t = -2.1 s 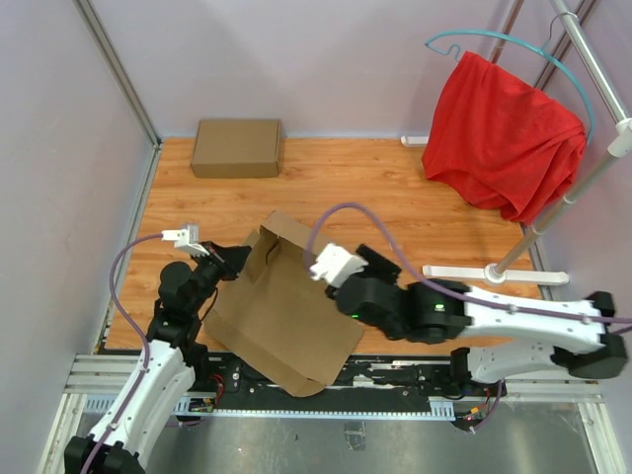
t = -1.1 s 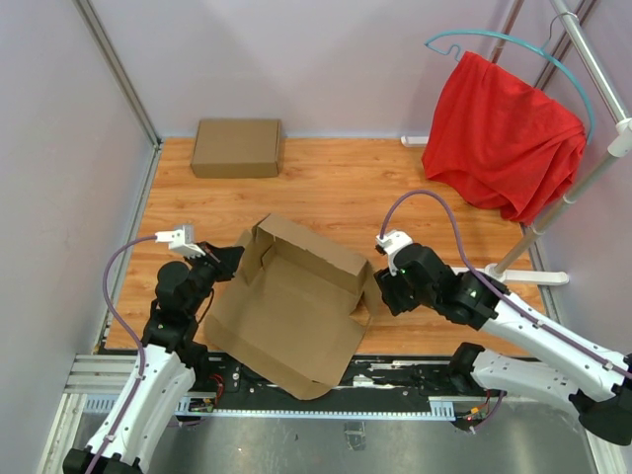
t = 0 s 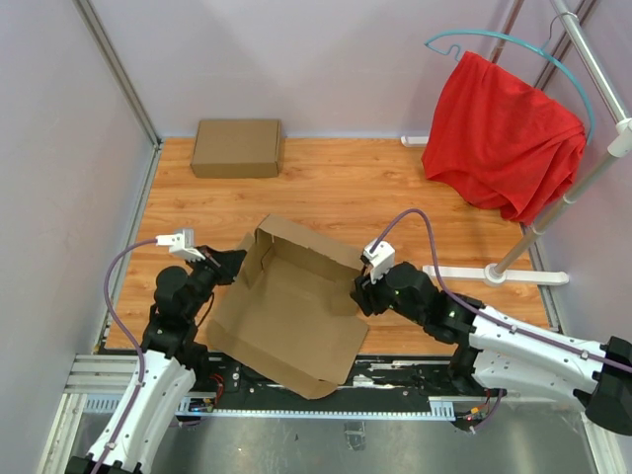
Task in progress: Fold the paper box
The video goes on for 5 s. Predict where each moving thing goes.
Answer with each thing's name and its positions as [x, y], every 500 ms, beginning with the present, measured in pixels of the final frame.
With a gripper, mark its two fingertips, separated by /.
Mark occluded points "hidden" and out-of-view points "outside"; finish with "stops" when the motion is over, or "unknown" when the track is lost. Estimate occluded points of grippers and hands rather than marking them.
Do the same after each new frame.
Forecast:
brown cardboard box with flaps: [287, 305] [300, 305] [316, 307] [317, 313] [311, 307] [305, 305] [303, 304] [302, 302] [303, 294] [310, 285] [324, 291]
robot's left gripper: [244, 251]/[244, 251] [245, 256]/[245, 256] [237, 254]/[246, 252] [252, 208]/[257, 208] [272, 216]/[276, 217] [288, 235]/[291, 236] [289, 237]/[291, 238] [286, 235]/[289, 236] [281, 230]/[284, 231] [243, 220]/[261, 222] [263, 258]/[280, 261]
robot's right gripper: [351, 293]/[364, 283] [361, 278]/[369, 275] [369, 265]/[371, 264] [355, 260]/[357, 259] [343, 248]/[344, 247] [334, 247]/[335, 246] [325, 254]/[336, 247] [324, 246]/[325, 246] [330, 245]/[331, 244] [371, 250]/[373, 250] [395, 263]/[396, 263]

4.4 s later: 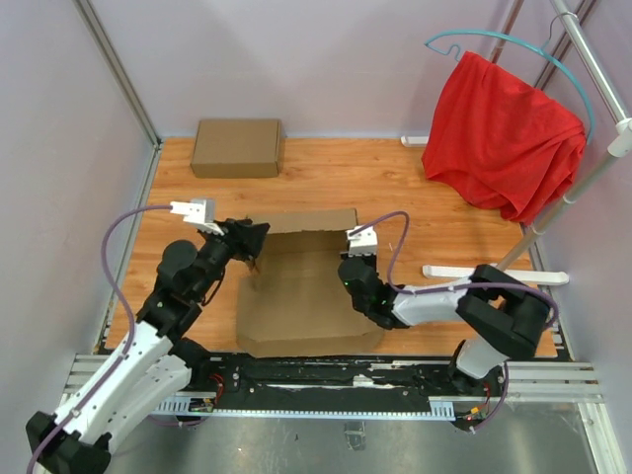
brown cardboard box with flaps: [307, 283] [321, 289] [334, 296] [332, 300] [324, 302] [322, 303] [322, 301] [321, 293] [322, 298] [323, 305] [326, 309]
robot's left gripper: [251, 220]/[268, 223] [258, 252]/[276, 253] [271, 255]/[286, 260] [284, 258]/[298, 261] [275, 253]/[280, 252] [279, 248]/[281, 248] [266, 252]/[280, 250] [257, 259]/[272, 257] [249, 259]/[269, 256] [252, 269]/[272, 267] [267, 261]/[279, 260]
robot's right gripper: [356, 247]/[357, 247] [395, 260]/[396, 260] [392, 264]/[393, 264] [386, 265]/[387, 265] [378, 271]/[379, 271] [379, 273]/[380, 273] [380, 273]/[382, 273] [380, 262]/[381, 262] [371, 250]/[372, 250] [375, 264]/[377, 264] [377, 267]/[378, 267]

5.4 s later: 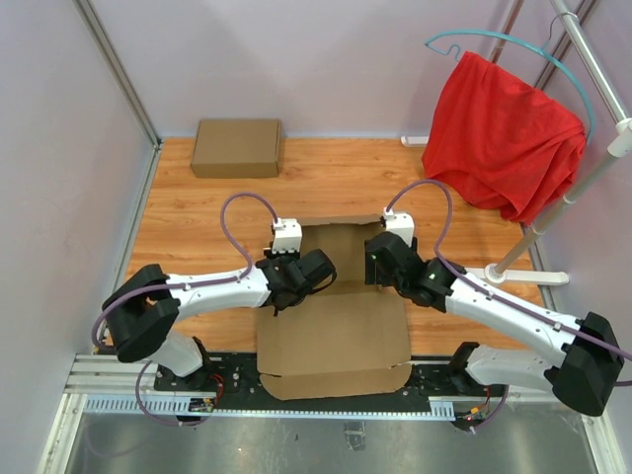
brown cardboard box with flaps: [334, 306] [331, 298] [330, 293] [330, 293] [326, 286] [323, 267] [327, 261] [306, 272] stops
robot's left gripper: [275, 258]/[276, 258] [270, 259]/[289, 258] [256, 243]/[275, 239] [222, 242]/[241, 237] [215, 249]/[235, 245] [208, 254]/[228, 250] [201, 253]/[218, 248] [199, 254]/[215, 249] [202, 254]/[219, 249] stops
robot's right gripper: [369, 268]/[394, 266] [378, 259]/[405, 258] [342, 248]/[370, 239] [267, 239]/[288, 230] [266, 256]/[277, 250] [260, 272]/[261, 272] [307, 320]/[307, 319] [319, 332]/[297, 302] [311, 287]/[331, 253] [316, 313]/[341, 310] [317, 317]/[337, 322]

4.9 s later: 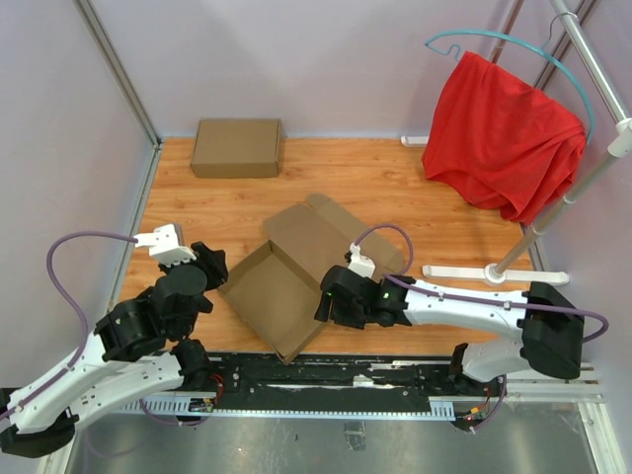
brown cardboard box with flaps: [305, 273] [322, 249] [337, 229] [321, 245] [292, 266] [297, 257] [295, 255] [297, 249] stops
robot's left gripper: [205, 254]/[222, 249] [205, 254]/[222, 249] [206, 254]/[222, 249] [208, 254]/[225, 250] [226, 261]/[241, 258] [242, 272]/[257, 270] [240, 275]/[256, 272] [241, 276]/[256, 273] [240, 275]/[255, 272] [239, 276]/[256, 273] [242, 255]/[264, 249]
robot's right gripper: [317, 316]/[338, 320] [340, 300]/[342, 301] [349, 275]/[379, 273] [345, 284]/[367, 283] [359, 281]/[360, 281] [356, 281]/[361, 280] [347, 267]/[356, 265] [353, 262]/[354, 262] [354, 267]/[355, 266] [352, 265]/[367, 263] [353, 224]/[371, 224]

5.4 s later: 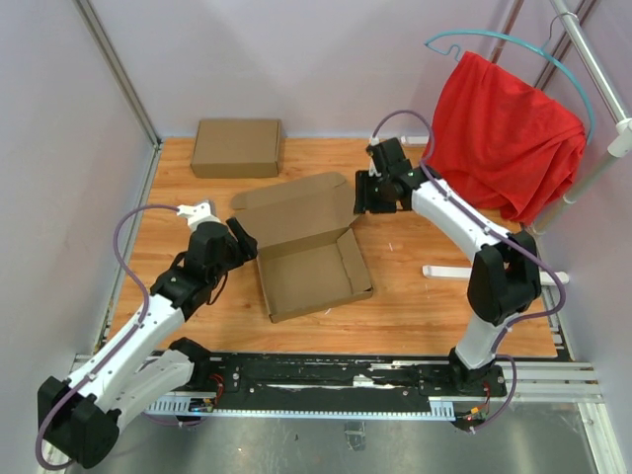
brown cardboard box with flaps: [302, 245] [301, 245] [302, 244] [297, 240] [317, 237] [326, 237] [327, 237] [328, 236] stops
robot's left gripper: [233, 248]/[253, 239] [232, 257]/[252, 249] [230, 258]/[250, 251] [230, 259]/[250, 252] [231, 260]/[250, 253] [231, 260]/[250, 253] [231, 260]/[250, 253] [233, 257]/[254, 249] [238, 229]/[256, 218] [259, 221]/[272, 213] [276, 205]/[283, 202]
robot's right gripper: [355, 214]/[371, 213] [361, 272]/[365, 271] [367, 268]/[368, 268] [359, 263]/[363, 261] [371, 259]/[372, 259] [382, 263]/[383, 263] [369, 261]/[392, 256] [377, 227]/[404, 231] [371, 198]/[395, 205] [374, 203]/[389, 207] [377, 203]/[378, 203]

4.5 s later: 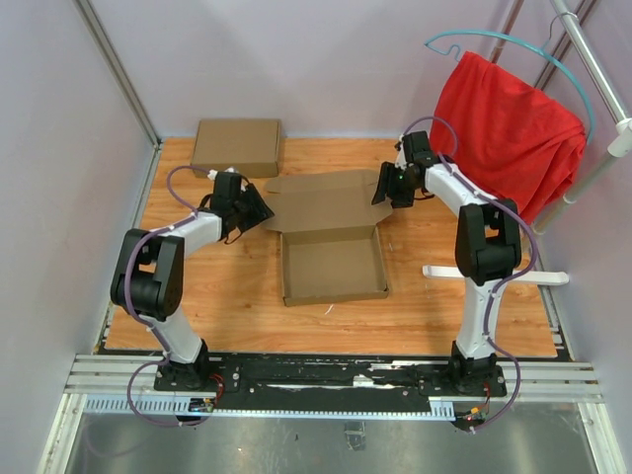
brown cardboard box with flaps: [329, 236] [333, 235] [332, 236] [330, 239] [335, 234] [335, 248] [335, 258] [336, 251] [345, 251] [343, 258] [344, 258]
robot's left gripper: [259, 221]/[272, 213] [276, 205]/[283, 202] [283, 203]/[283, 203] [275, 206]/[278, 205] [240, 199]/[268, 194] [242, 191]/[268, 188] [254, 198]/[269, 199] [265, 197]/[265, 197] [279, 197]/[280, 197] [282, 202]/[283, 202] [274, 202]/[287, 206]
robot's right gripper: [374, 203]/[389, 207] [377, 203]/[378, 203] [377, 201]/[378, 201] [378, 214]/[379, 214] [388, 209]/[389, 209] [390, 224]/[391, 224] [390, 230]/[391, 230] [380, 229]/[397, 222] [399, 212]/[424, 206] [402, 232]/[407, 231] [402, 224]/[402, 224]

